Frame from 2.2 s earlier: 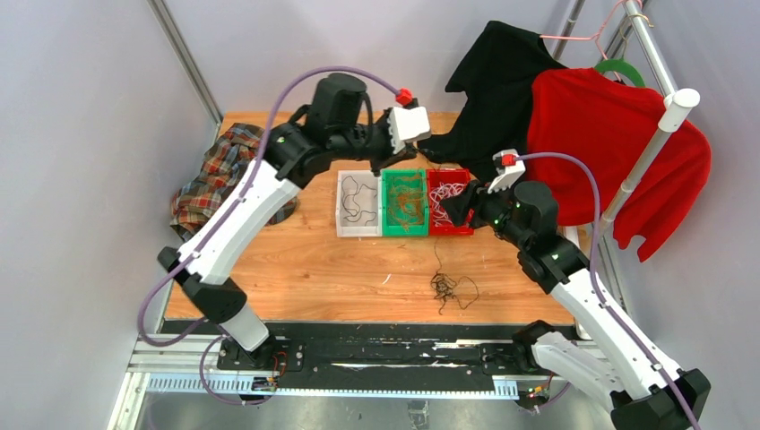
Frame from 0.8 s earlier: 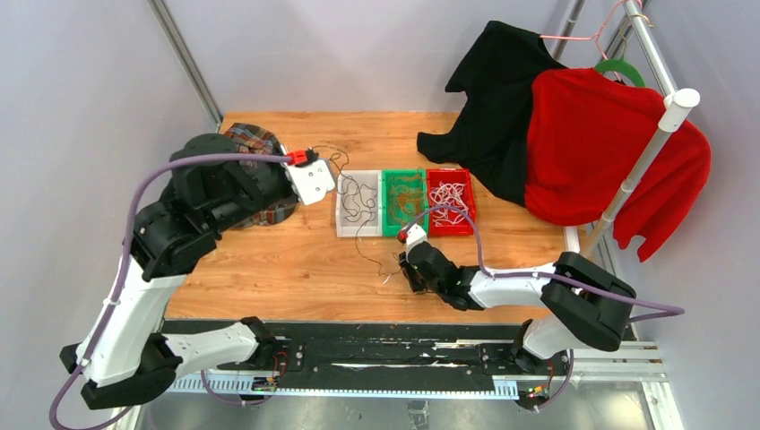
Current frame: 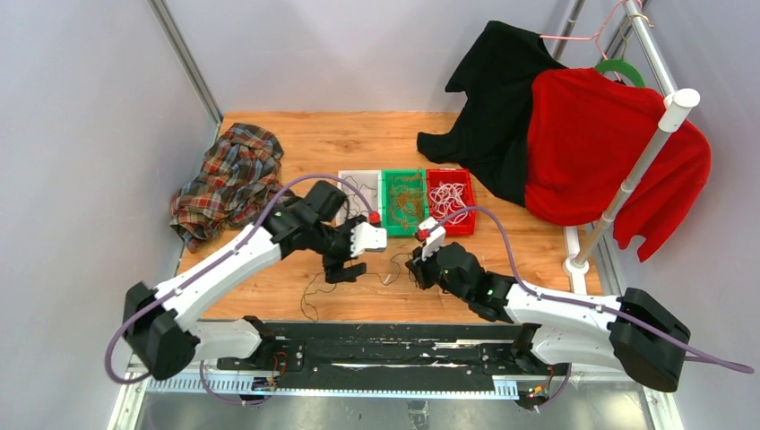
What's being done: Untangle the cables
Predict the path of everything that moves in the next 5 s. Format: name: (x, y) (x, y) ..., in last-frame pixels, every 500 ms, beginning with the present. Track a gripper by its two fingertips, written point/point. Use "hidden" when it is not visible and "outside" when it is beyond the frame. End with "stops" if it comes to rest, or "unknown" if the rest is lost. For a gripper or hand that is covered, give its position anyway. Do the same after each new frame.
long black cable: (344, 280) (335, 278) (335, 278) (342, 272) (349, 244) (350, 198) (351, 152) (354, 112) (361, 96) (365, 101) (334, 130)
dark bunched cable: (413, 273) (434, 284) (438, 287) stops
robot's left gripper: (357, 251)/(357, 281) (392, 267)/(385, 293) (403, 261)/(396, 281) (400, 262)/(400, 262) (378, 207)/(378, 207) (364, 146)/(364, 146) (342, 64)/(342, 64) (366, 1)/(366, 1) (335, 26)/(335, 26) outside (338, 35)/(338, 35)
robot's right gripper: (406, 263)/(406, 262) (424, 275)/(424, 274) (428, 277)/(429, 277) (430, 275)/(431, 274) (423, 269)/(441, 261) (410, 257)/(427, 247) (418, 258)/(435, 249) (421, 260)/(437, 251) (427, 260)/(443, 252) stops

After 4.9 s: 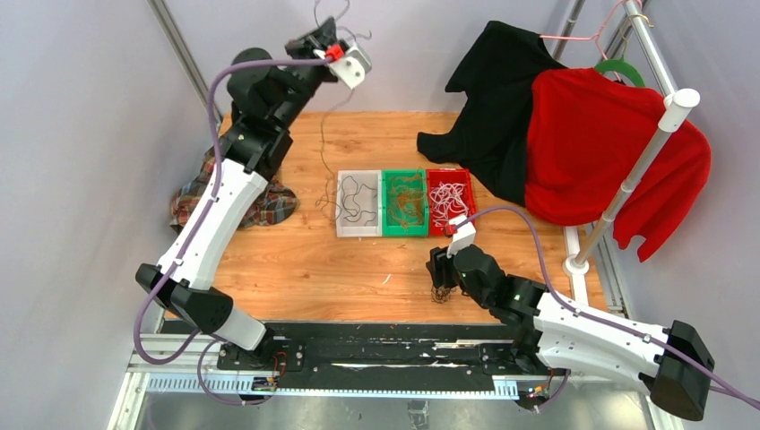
long black cable: (331, 125) (353, 165) (353, 169) (355, 193) (359, 205) (359, 208) (359, 208) (359, 208) (358, 207) stops
dark bunched cable: (441, 292) (441, 292) (441, 292) (441, 292) (441, 292) (441, 292) (441, 292) (424, 274) (395, 245) (381, 230) (368, 215)
robot's left gripper: (334, 21)/(334, 21) (343, 62)/(343, 62) (341, 62)/(341, 62) (345, 159)/(345, 159) (359, 196)/(359, 196) (358, 206)/(361, 212) (352, 176)/(367, 205) (364, 191)/(373, 222) (343, 178)/(360, 201) (289, 160)/(318, 172) (272, 167)/(303, 176)
robot's right gripper: (427, 263)/(444, 256) (427, 262)/(443, 255) (427, 262)/(443, 256) (431, 263)/(446, 257) (432, 264)/(447, 258) (435, 267)/(458, 261) (443, 282)/(457, 279) (423, 264)/(424, 264) (386, 209)/(386, 209) (359, 178)/(362, 177) (380, 182)/(402, 173)

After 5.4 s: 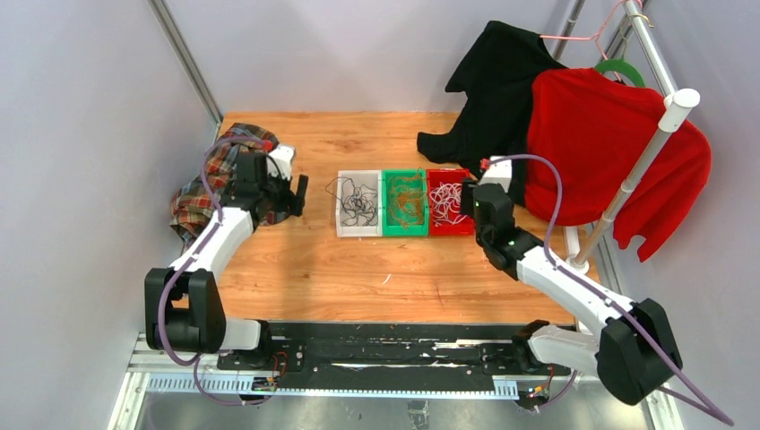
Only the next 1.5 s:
robot's left gripper: (273, 194)/(303, 202) (276, 214)/(306, 221) (270, 208)/(301, 213) (267, 207)/(298, 211)
robot's right gripper: (469, 192)/(496, 193) (533, 235)/(559, 245) (509, 225)/(535, 228) (505, 220)/(531, 222)

